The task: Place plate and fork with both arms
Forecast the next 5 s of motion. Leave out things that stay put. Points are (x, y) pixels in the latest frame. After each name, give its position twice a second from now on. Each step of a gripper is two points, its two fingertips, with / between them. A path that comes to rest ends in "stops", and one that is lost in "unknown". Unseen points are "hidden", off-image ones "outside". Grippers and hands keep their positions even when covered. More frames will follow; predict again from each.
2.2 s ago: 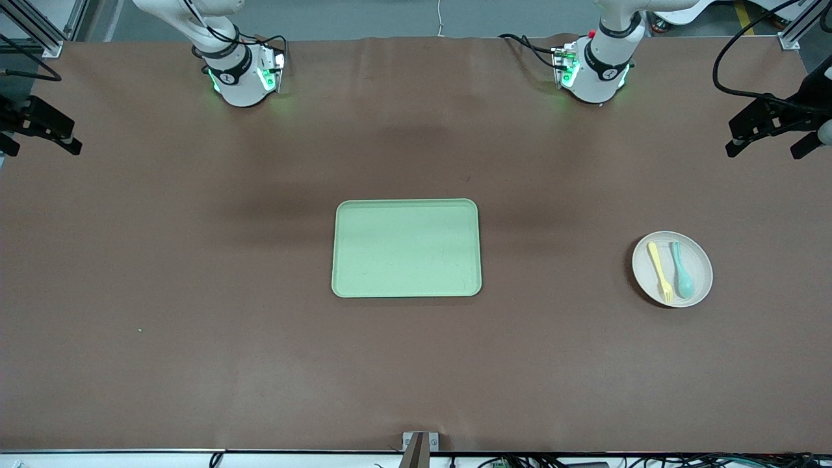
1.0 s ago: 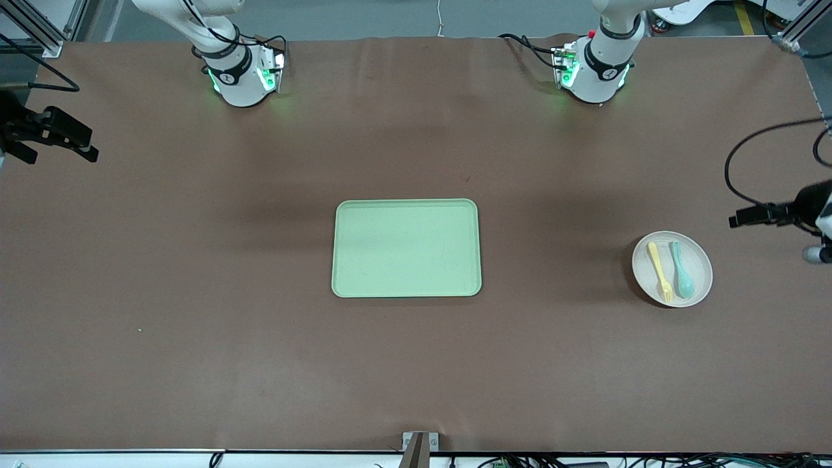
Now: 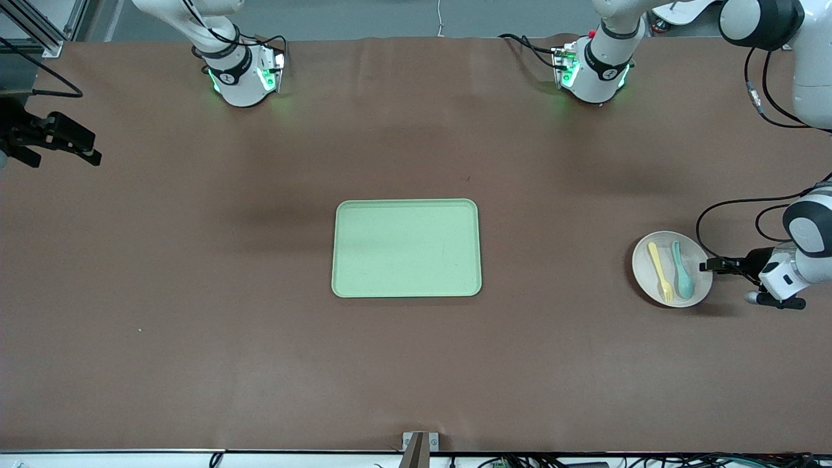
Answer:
round beige plate: (672, 269) (672, 269) (671, 269) (672, 273) (676, 284) (620, 289) (534, 281) (463, 269) (432, 264) (426, 260) (426, 259)
yellow fork: (659, 272) (659, 272) (659, 272) (661, 276) (664, 287) (611, 292) (527, 284) (456, 272) (426, 267) (421, 263) (420, 262)
teal spoon: (681, 270) (681, 270) (680, 270) (682, 274) (687, 286) (633, 292) (548, 283) (477, 270) (446, 264) (440, 260) (439, 259)
robot's left gripper: (702, 268)/(720, 271) (704, 272)/(712, 273) (705, 274)/(710, 274) (708, 275)/(709, 275) (722, 292)/(723, 293) (670, 301)/(671, 302) (572, 287)/(574, 288) (497, 268)/(499, 268) (466, 262)/(467, 262) (462, 257)/(464, 257) (461, 255)/(463, 255)
robot's right gripper: (41, 162)/(97, 160) (42, 164)/(98, 162) (45, 167)/(101, 165) (46, 168)/(101, 166) (47, 169)/(102, 167) (48, 170)/(103, 168) (50, 172)/(104, 170) (52, 175)/(106, 173) (59, 180)/(112, 177) (72, 185)/(125, 181) (93, 191)/(143, 186)

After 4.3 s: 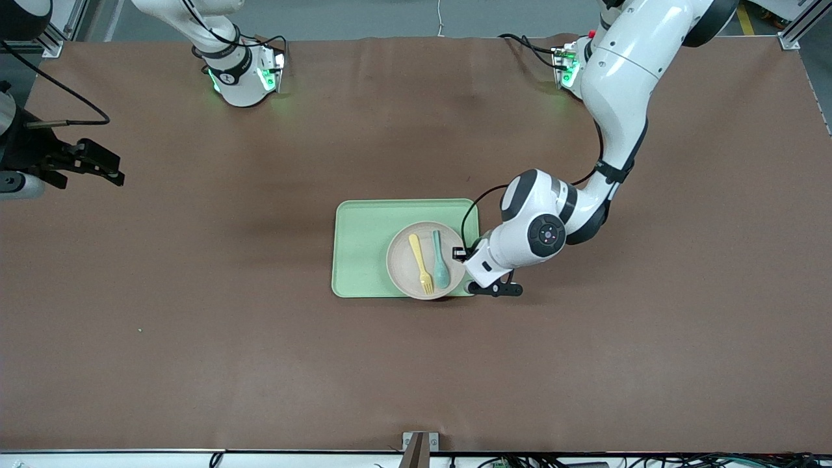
robot's left gripper: (463, 259)/(465, 259) (461, 256)/(463, 256) (458, 255)/(464, 255) (458, 265)/(486, 266) (553, 299)/(590, 295) (644, 272)/(689, 265) (685, 204)/(738, 202) (693, 163)/(748, 163) (715, 168)/(774, 169) (715, 176)/(775, 178) (730, 176)/(791, 178)
robot's right gripper: (67, 183)/(120, 181) (84, 188)/(136, 184) (121, 201)/(170, 194) (221, 230)/(266, 222) (321, 248)/(362, 239) (385, 249)/(420, 237) (399, 256)/(429, 245) (400, 259)/(425, 250) (400, 259)/(423, 251) (405, 257)/(421, 251) (411, 255)/(418, 253)

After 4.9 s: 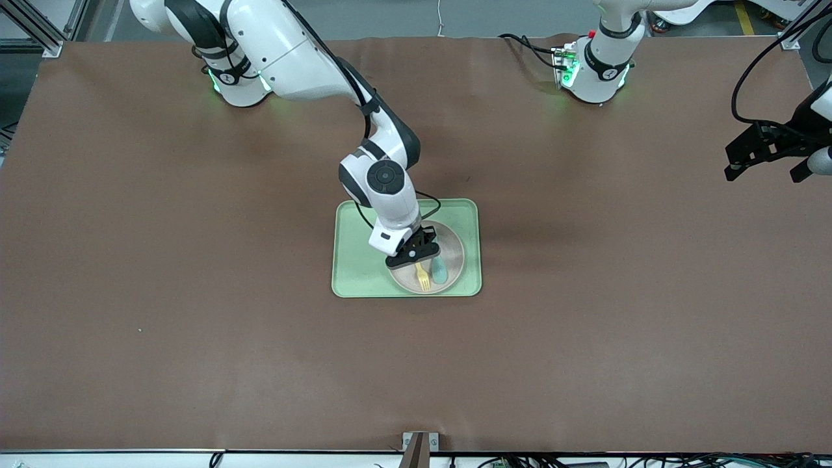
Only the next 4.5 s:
yellow fork: (417, 260) (399, 260) (380, 260) (364, 260) stops
robot's right gripper: (411, 255)/(417, 253) (412, 252)/(419, 250) (400, 238)/(408, 237) (357, 251)/(364, 252) (356, 250)/(363, 250) (358, 249)/(368, 250) (347, 245)/(371, 248) (261, 235)/(292, 241) (92, 182)/(136, 181) (2, 159)/(57, 159)

